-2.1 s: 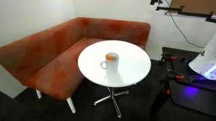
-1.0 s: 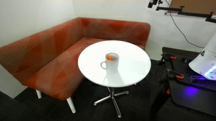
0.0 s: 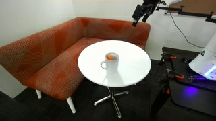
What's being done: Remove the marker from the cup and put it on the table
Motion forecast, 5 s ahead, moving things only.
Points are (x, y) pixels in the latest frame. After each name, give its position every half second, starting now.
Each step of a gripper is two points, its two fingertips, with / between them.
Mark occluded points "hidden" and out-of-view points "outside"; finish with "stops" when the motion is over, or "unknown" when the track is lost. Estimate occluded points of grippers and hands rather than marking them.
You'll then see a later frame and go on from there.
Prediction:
gripper: (143, 21)/(134, 25) (141, 27)/(133, 32) (140, 27)/(131, 32) (136, 34)/(127, 38) (135, 40)/(125, 45) (129, 44)/(119, 49) (122, 50)/(113, 55) (117, 55)/(108, 59) (114, 54)/(106, 57) (114, 53)/(107, 56) (114, 55)/(109, 57)

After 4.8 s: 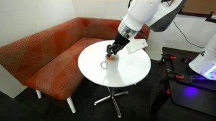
orange marker: (111, 62) (111, 62) (111, 62) (111, 62) (110, 63) (110, 63) (110, 63) (110, 63) (110, 62) (112, 58) (113, 52)
gripper: (114, 54)/(108, 56) (114, 56)/(109, 58) (113, 57)/(109, 58) (112, 58)/(107, 60) (110, 58)/(106, 60) (109, 59)/(107, 60) (108, 58)/(106, 60) (108, 58)/(107, 59) (110, 57)/(108, 58) (111, 52)/(109, 54) (113, 45)/(111, 46)

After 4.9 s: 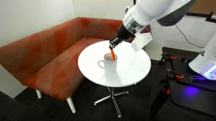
orange marker: (113, 55) (114, 46) (116, 40) (119, 38) (122, 37) (123, 39) (123, 43) (124, 49) (124, 52) (123, 55) (122, 58)
gripper: (112, 47)/(110, 48) (114, 38)/(112, 39) (117, 31)/(115, 31) (119, 29)/(117, 30) (122, 30)/(120, 30) (122, 32)/(120, 32) (122, 37)/(120, 38) (122, 43)/(120, 43) (123, 45)/(119, 47) (126, 43)/(116, 46) (126, 44)/(116, 47)

